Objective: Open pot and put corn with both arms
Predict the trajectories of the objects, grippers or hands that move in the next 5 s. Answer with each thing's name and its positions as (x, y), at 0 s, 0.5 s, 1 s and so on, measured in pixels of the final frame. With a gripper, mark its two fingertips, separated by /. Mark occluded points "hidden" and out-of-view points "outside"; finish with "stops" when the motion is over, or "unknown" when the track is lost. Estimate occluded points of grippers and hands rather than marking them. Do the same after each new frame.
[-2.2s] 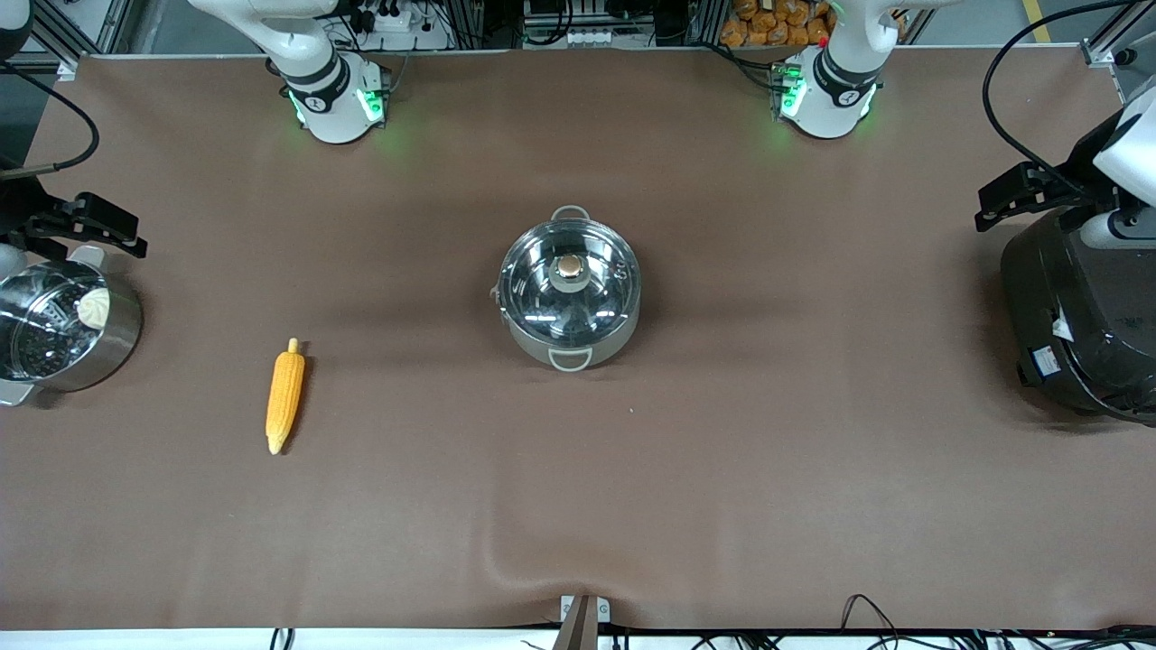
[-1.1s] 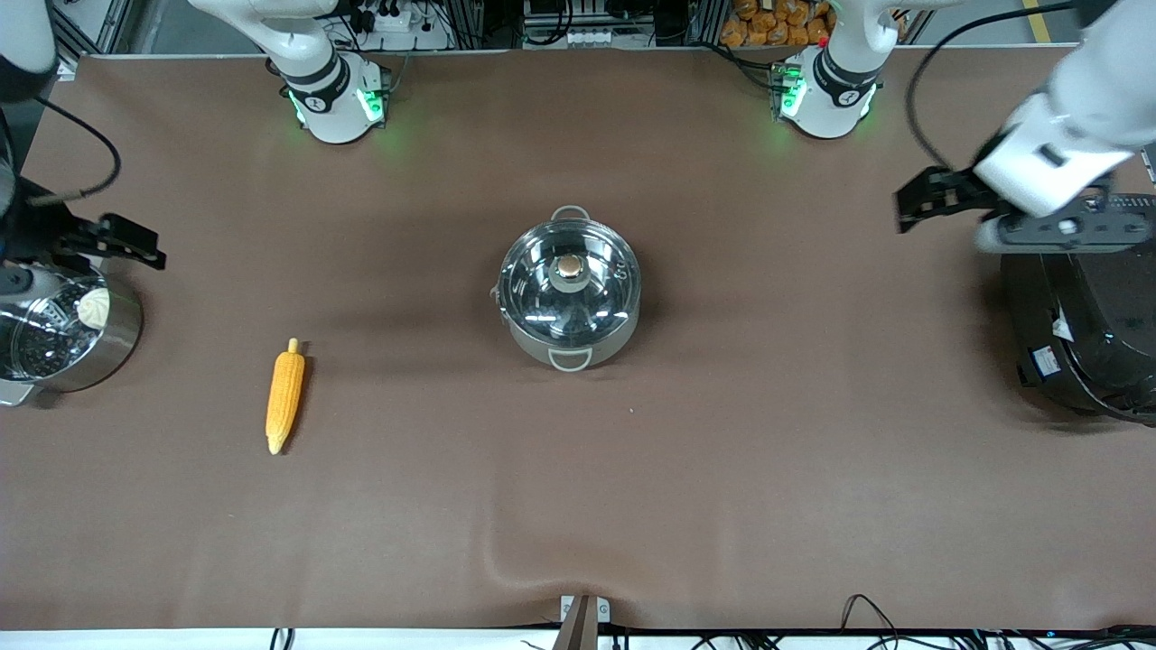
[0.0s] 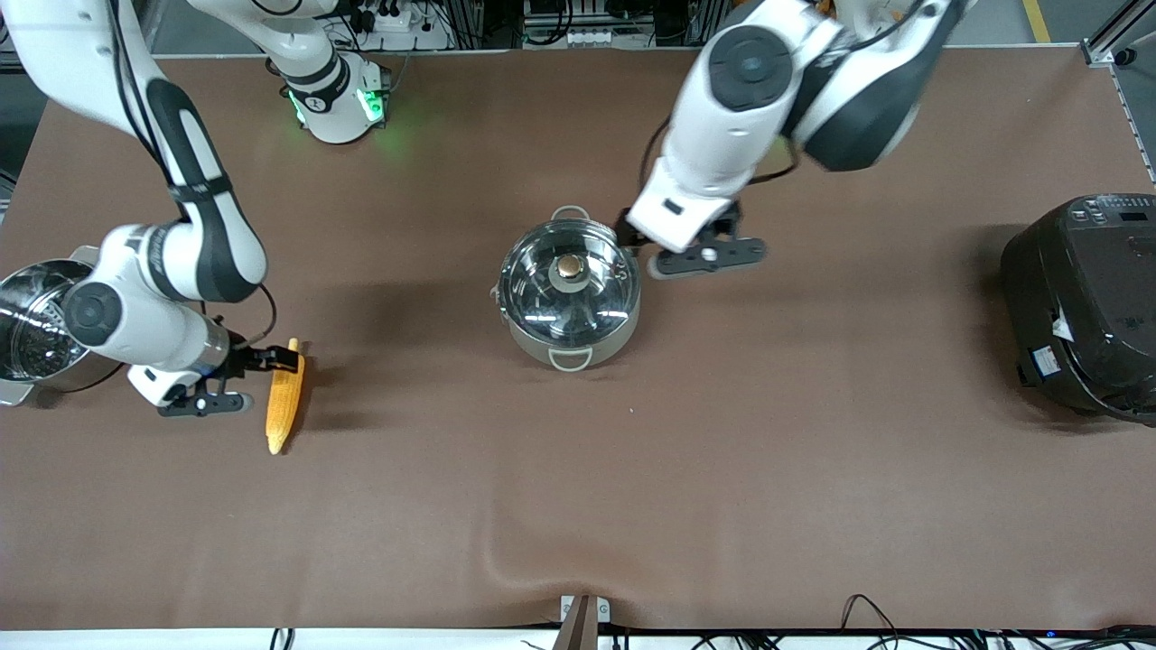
yellow corn cob: (284, 395) (284, 395) (284, 395) (281, 394) (277, 390) (278, 384) (285, 372) (294, 361) (350, 345) (424, 324) (491, 305)
glass pot lid with knob: (569, 282) (569, 282) (569, 282) (569, 282) (569, 282) (569, 282) (569, 282) (584, 275) (667, 281) (772, 300) (833, 318)
robot's left gripper: (637, 250)/(699, 242) (569, 264)/(625, 249) (542, 275)/(593, 259) (544, 276)/(591, 262) (546, 277)/(589, 264) (550, 277)/(587, 266) (555, 275)/(581, 267) (563, 264)/(590, 255) (636, 268)/(666, 256) (787, 288)/(818, 278) (834, 318)/(861, 309)
robot's right gripper: (242, 371)/(291, 366) (255, 390)/(303, 384) (263, 394)/(310, 388) (275, 394)/(302, 391) (274, 393)/(294, 390) (268, 382)/(289, 379) (278, 368)/(299, 363) (285, 361)/(307, 356) (336, 345)/(357, 341) (417, 322)/(439, 316) (483, 301)/(504, 291)

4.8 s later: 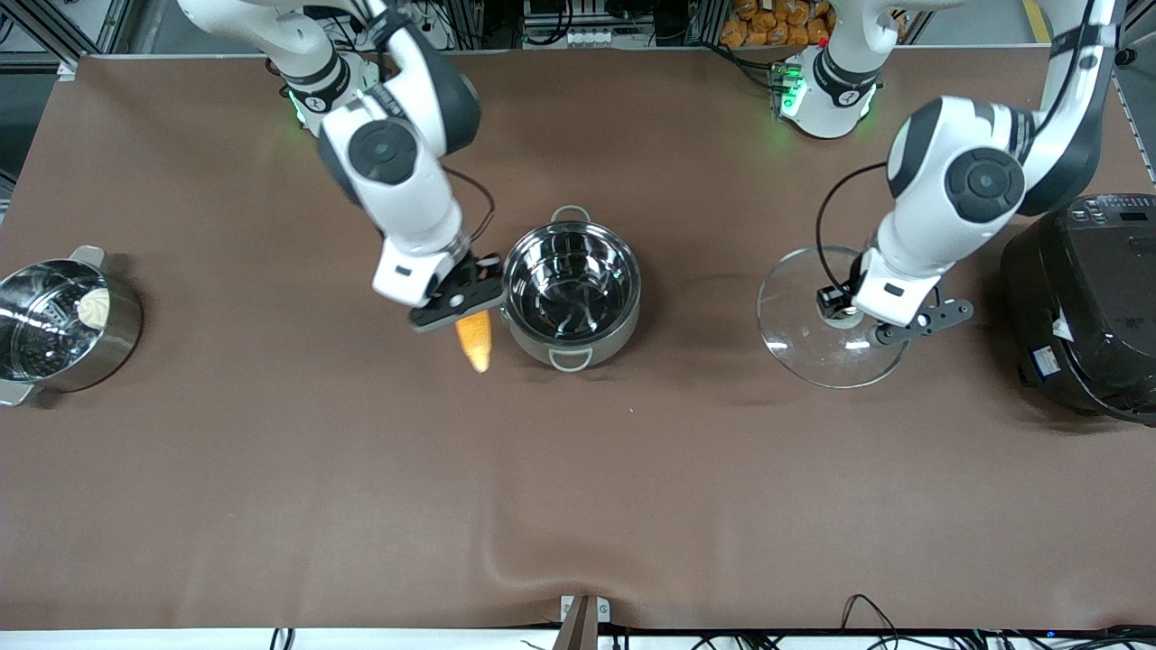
yellow corn cob: (471, 311) (531, 293) (548, 294) (566, 296) stops
robot's left gripper: (829, 313)/(857, 303) (831, 313)/(855, 305) (833, 311)/(855, 303) (831, 311)/(854, 303) (830, 311)/(853, 302) (826, 321)/(869, 304) (860, 333)/(909, 313) (905, 335)/(964, 320) (968, 305)/(1038, 295) (992, 255)/(1070, 246) (976, 224)/(1052, 219)
robot's right gripper: (460, 310)/(482, 302) (517, 296)/(536, 285) (548, 289)/(566, 280) (550, 297)/(567, 288) (547, 294)/(586, 274) (525, 314)/(572, 298) (428, 340)/(483, 325) (309, 339)/(370, 324) (180, 307)/(246, 295) (85, 252)/(158, 246) (80, 242)/(153, 237)

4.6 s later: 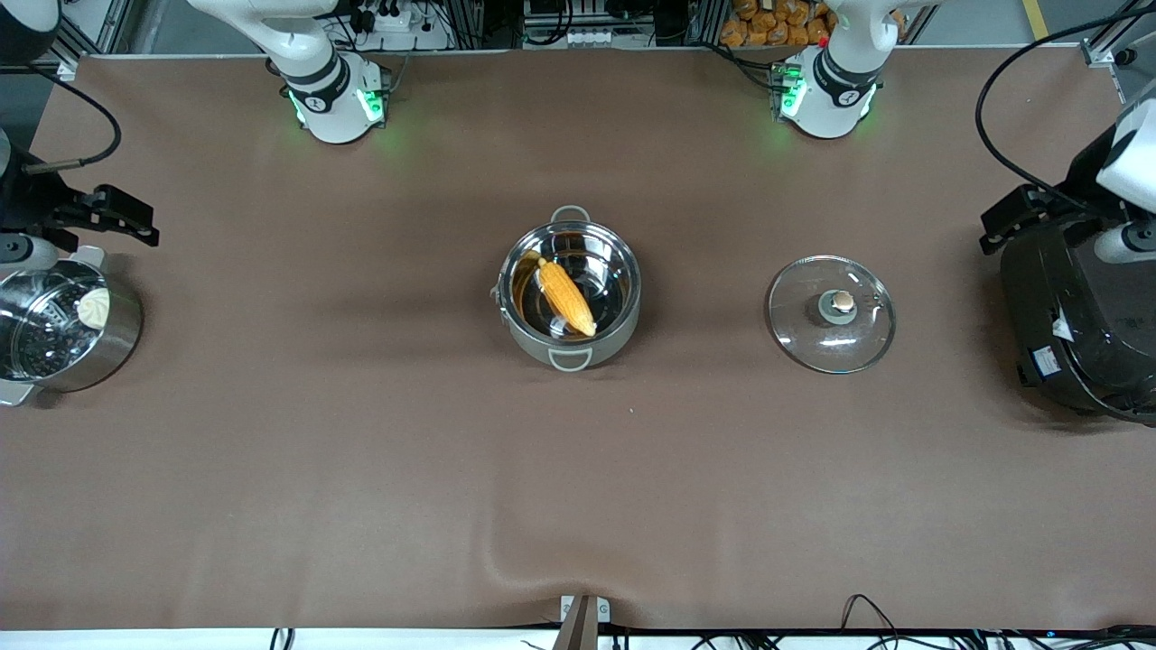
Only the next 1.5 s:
robot's left gripper: (987, 249)/(1064, 242) (976, 218)/(1052, 213) (974, 211)/(1049, 205) (981, 227)/(1057, 222)

